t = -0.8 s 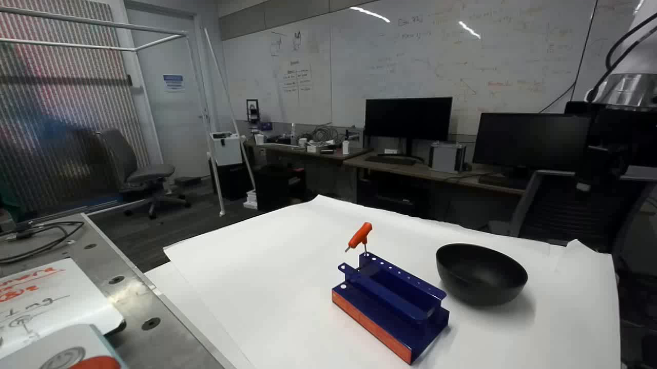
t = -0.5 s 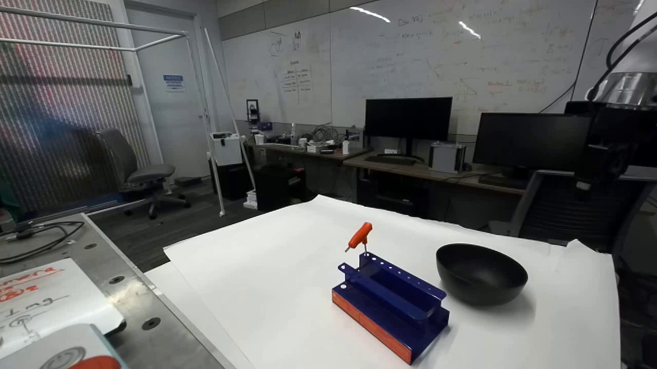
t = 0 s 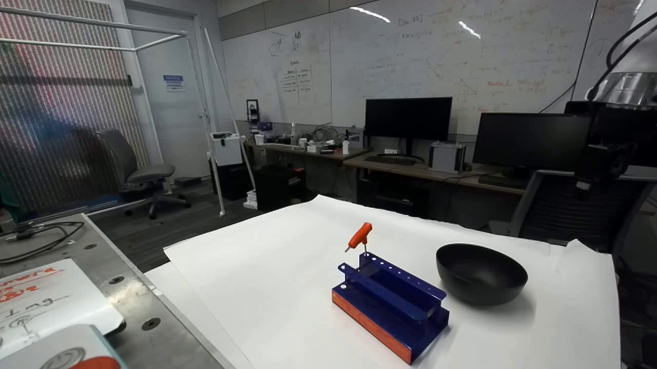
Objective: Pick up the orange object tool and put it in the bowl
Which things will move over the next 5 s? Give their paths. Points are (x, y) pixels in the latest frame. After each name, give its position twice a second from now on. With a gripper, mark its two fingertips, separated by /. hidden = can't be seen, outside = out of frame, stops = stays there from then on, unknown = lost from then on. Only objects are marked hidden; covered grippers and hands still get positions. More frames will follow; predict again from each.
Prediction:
orange T-handle hex key: (360, 241) (360, 241) (360, 241) (360, 241) (360, 241) (360, 241) (360, 241) (360, 241) (363, 235) (390, 210) (433, 197)
gripper: (599, 196)/(580, 203) (585, 193)/(571, 202) (485, 193)/(482, 214) (439, 221)/(418, 242) (423, 240)/(390, 256) (416, 231)/(379, 241) (382, 227)/(342, 227) (373, 240)/(349, 241) (367, 236)/(358, 237) (380, 200)/(371, 201) (436, 183)/(427, 186)

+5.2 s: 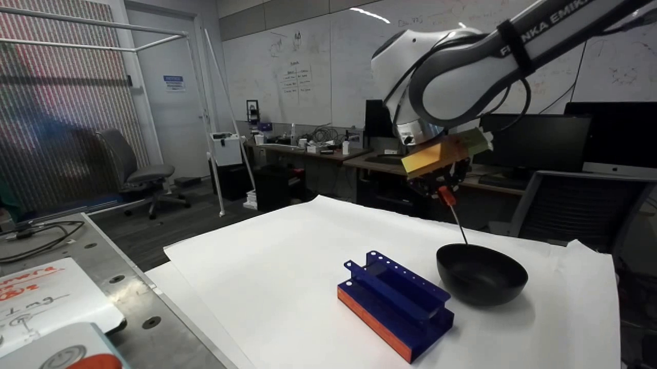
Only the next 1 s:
orange T-handle hex key: (452, 207) (454, 237) (451, 259)
gripper: (452, 199)/(443, 202) (457, 233)/(449, 237) (455, 237)/(433, 248)

